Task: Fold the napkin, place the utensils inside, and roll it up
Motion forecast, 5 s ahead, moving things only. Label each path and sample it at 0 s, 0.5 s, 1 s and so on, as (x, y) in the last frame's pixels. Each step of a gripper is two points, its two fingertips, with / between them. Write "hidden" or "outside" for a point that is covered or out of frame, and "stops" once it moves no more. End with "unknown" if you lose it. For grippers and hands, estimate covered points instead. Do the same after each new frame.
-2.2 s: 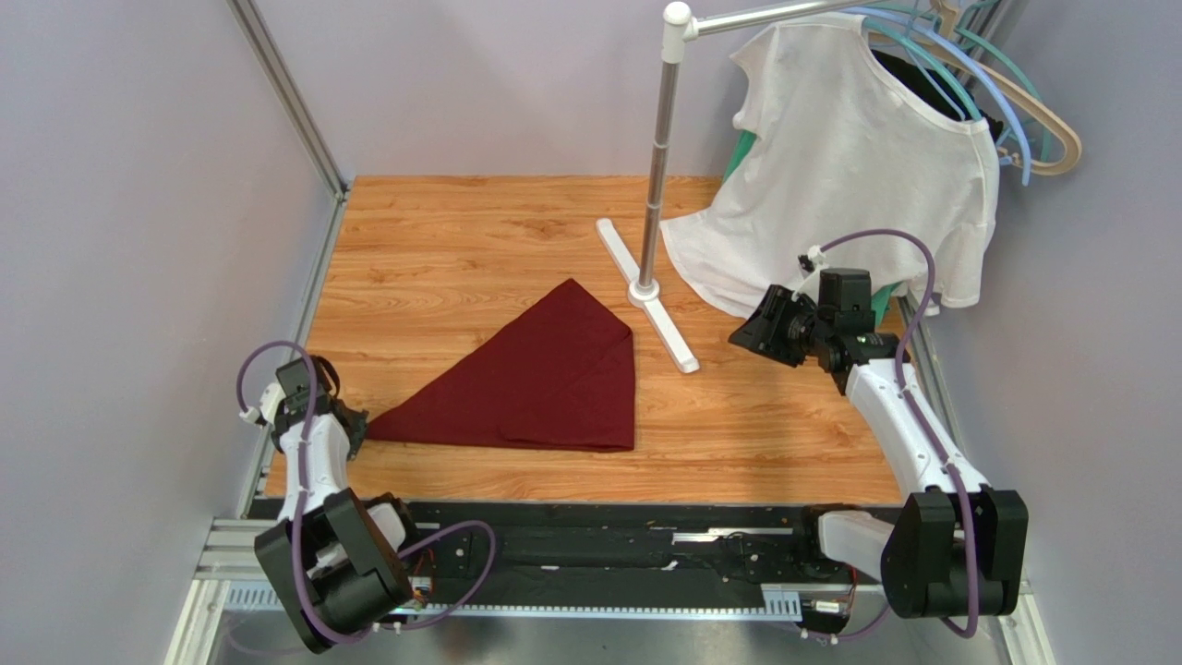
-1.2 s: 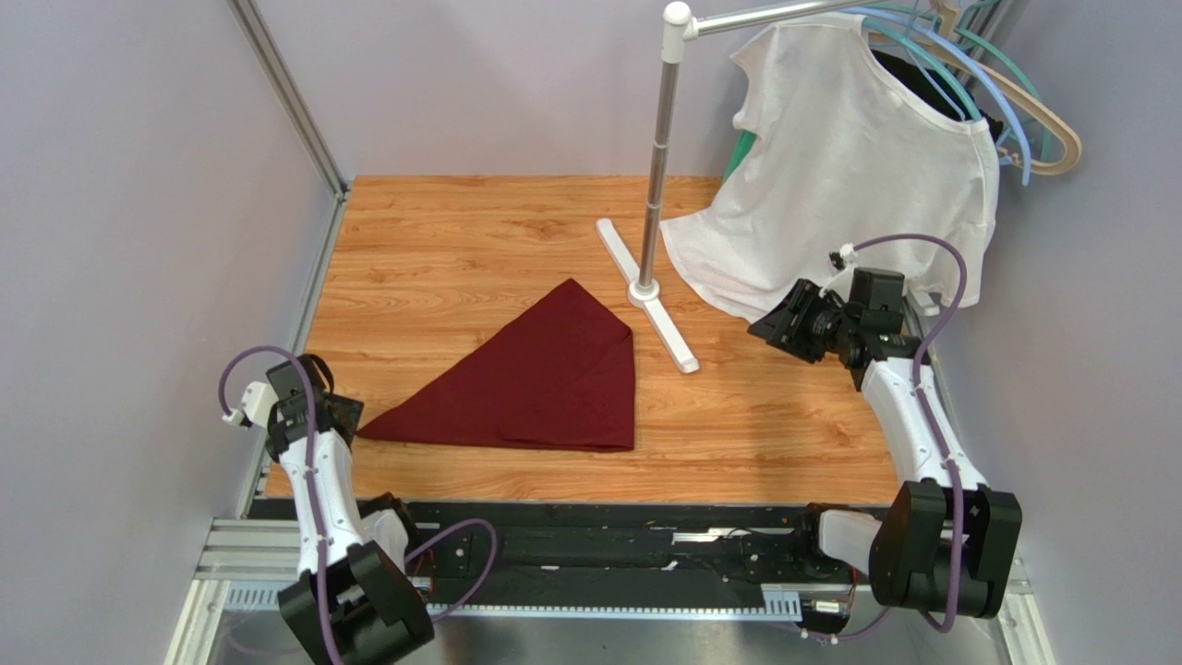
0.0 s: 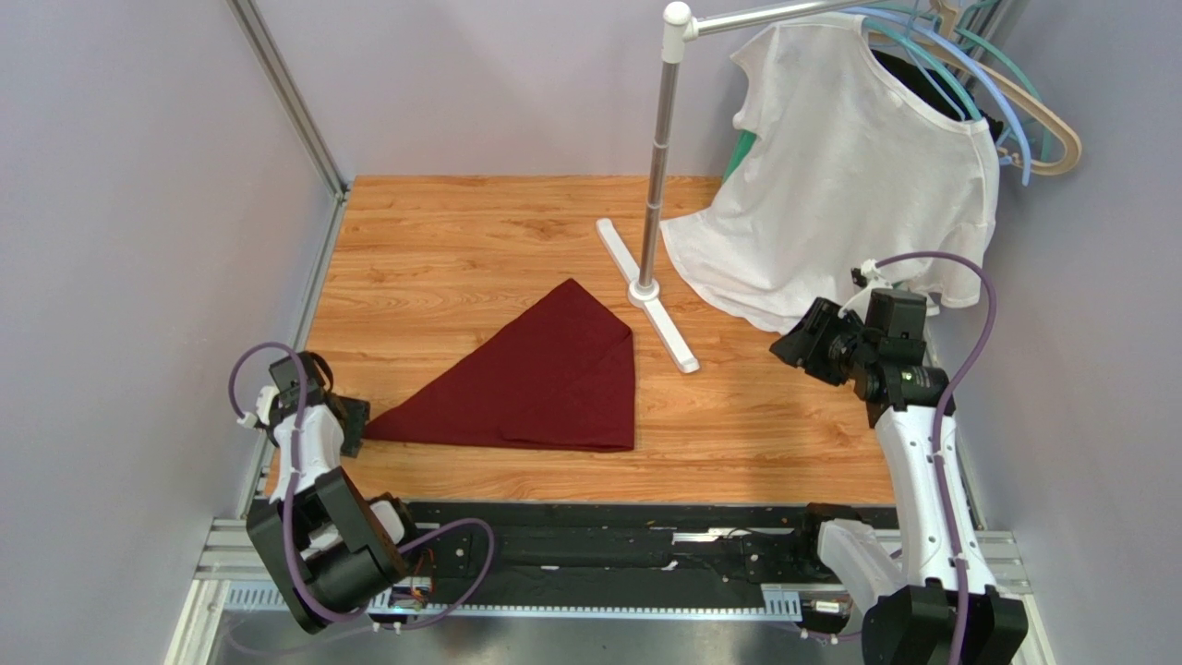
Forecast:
dark red cloth napkin: (537, 384) (537, 384) (537, 384) (535, 384) (532, 384) (536, 384) (544, 382) (556, 379) stops
robot's left gripper: (357, 443)/(362, 421) (355, 439)/(360, 421) (355, 435)/(357, 431) (355, 433)/(355, 433) (351, 412)/(351, 412) (378, 386)/(378, 386) (448, 361)/(448, 361) (535, 352)/(535, 352) (579, 356)/(579, 356) (608, 369)/(608, 369) (629, 403)/(629, 403)

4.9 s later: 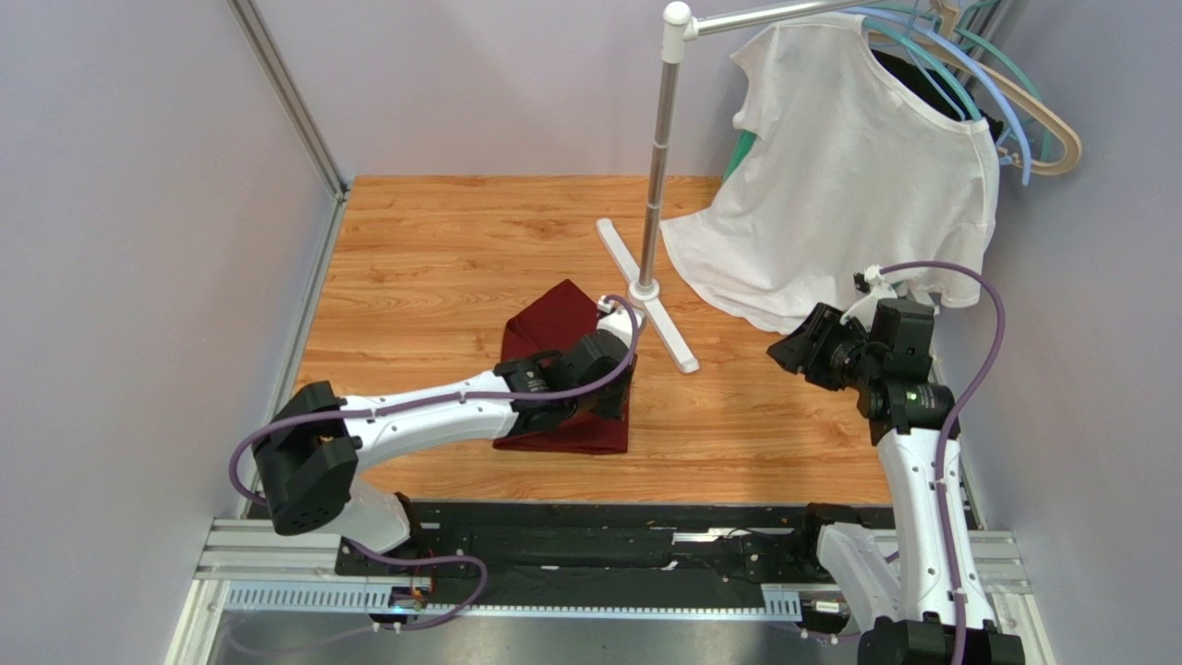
robot's left gripper: (626, 394)/(626, 394) (627, 418)/(627, 418) (622, 425)/(633, 433) (599, 379)/(643, 405) (466, 395)/(511, 390) (470, 418)/(508, 404) (470, 427)/(507, 413) (474, 432)/(503, 421) (494, 434)/(516, 425) (500, 431)/(513, 426) (509, 429)/(509, 429)
robot's right gripper: (771, 350)/(790, 358) (771, 350)/(791, 358) (771, 350)/(791, 358) (754, 357)/(773, 366) (639, 409)/(658, 413) (621, 421)/(639, 426) (625, 436)/(638, 439) stops

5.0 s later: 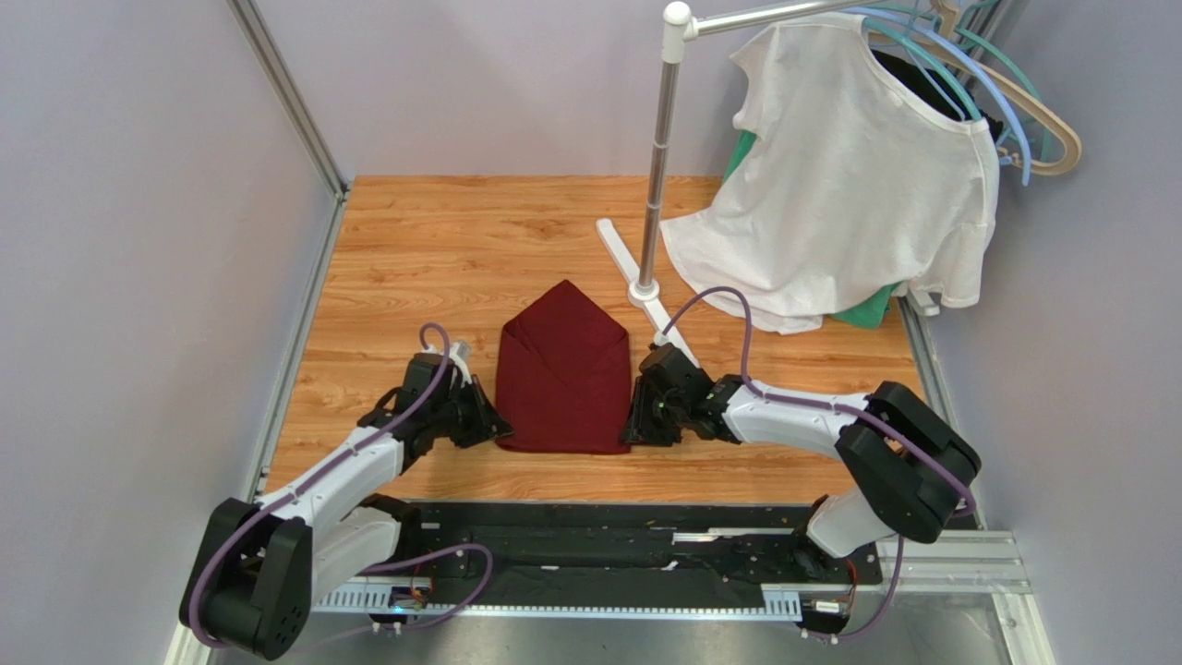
dark red cloth napkin: (563, 377) (563, 377) (560, 377) (570, 384) (574, 384) (574, 388) (574, 391) (574, 393) (574, 393) (574, 395) (564, 405)
robot's left gripper: (509, 429)/(509, 429) (501, 435)/(515, 429) (471, 427)/(508, 418) (524, 408)/(557, 425) (569, 426)/(593, 456) (593, 433)/(611, 470) (601, 432)/(618, 472) (608, 436)/(624, 477) (604, 432)/(621, 470) (608, 443)/(616, 461) (615, 458)/(615, 458)
robot's right gripper: (622, 437)/(631, 439) (621, 437)/(630, 438) (620, 436)/(624, 436) (635, 439)/(638, 440) (641, 439)/(643, 439) stops

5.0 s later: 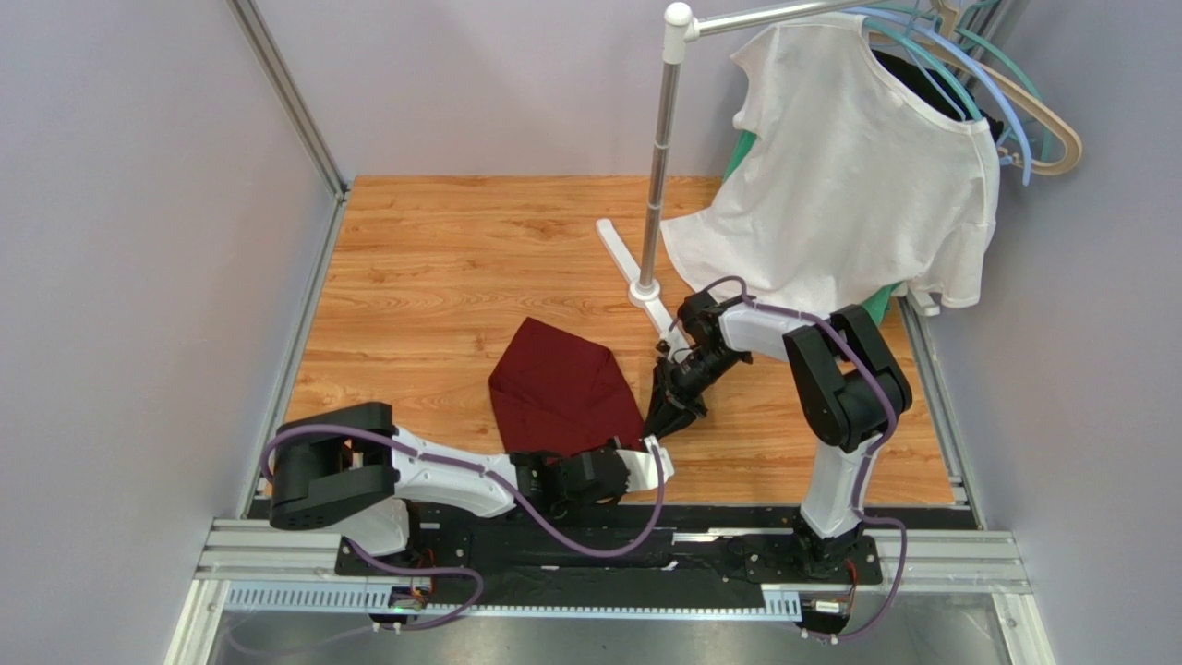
robot's right gripper: (643, 436)/(648, 439) (681, 401)/(698, 420) (704, 378)/(721, 379) (665, 423)/(684, 411) (646, 444)/(664, 428) (635, 450)/(651, 429) (627, 458)/(640, 436) (626, 449)/(634, 436) (624, 443)/(628, 438) (625, 438)/(626, 437) (630, 428)/(631, 428)

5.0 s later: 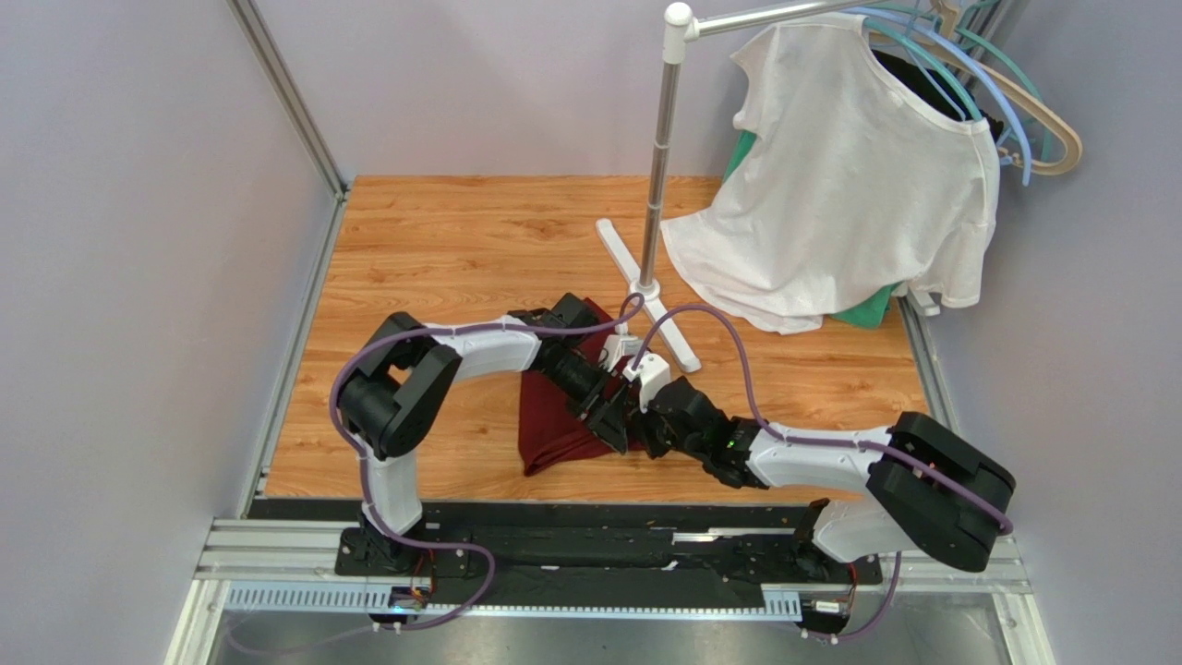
dark red cloth napkin: (578, 392) (585, 390) (587, 390) (587, 390) (587, 390) (587, 390) (586, 390) (588, 389) (598, 387) stops
robot's left gripper: (608, 437)/(626, 450) (579, 411)/(604, 433) (544, 414)/(576, 441) (551, 433)/(577, 459) (557, 445)/(575, 464) (560, 452)/(563, 454) (565, 456)/(565, 456) (571, 449)/(571, 449) (583, 449)/(583, 449) stops
robot's right gripper: (631, 427)/(632, 427) (637, 426)/(637, 425) (639, 425)/(639, 425) (639, 425)/(639, 425) (639, 425)/(639, 425) (639, 425)/(640, 425) (638, 423)/(638, 423) (641, 422)/(641, 422) (651, 429)/(658, 424) (637, 421)/(663, 401) (604, 439)/(622, 430)

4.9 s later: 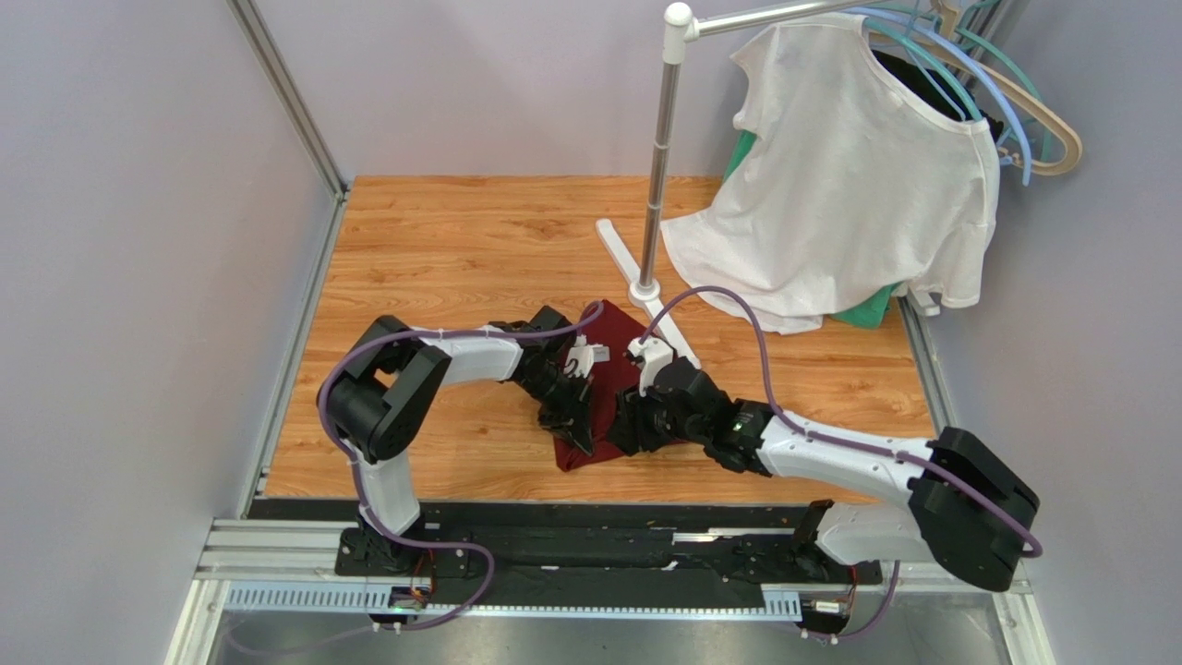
robot's left gripper: (591, 453)/(591, 453) (591, 453)/(591, 453) (591, 453)/(591, 453) (590, 453)/(590, 453) (562, 423)/(584, 433) (529, 443)/(554, 459) (537, 448)/(562, 465) (540, 444)/(556, 454) (543, 442)/(550, 446) (530, 427)/(547, 433) (534, 428)/(549, 433)

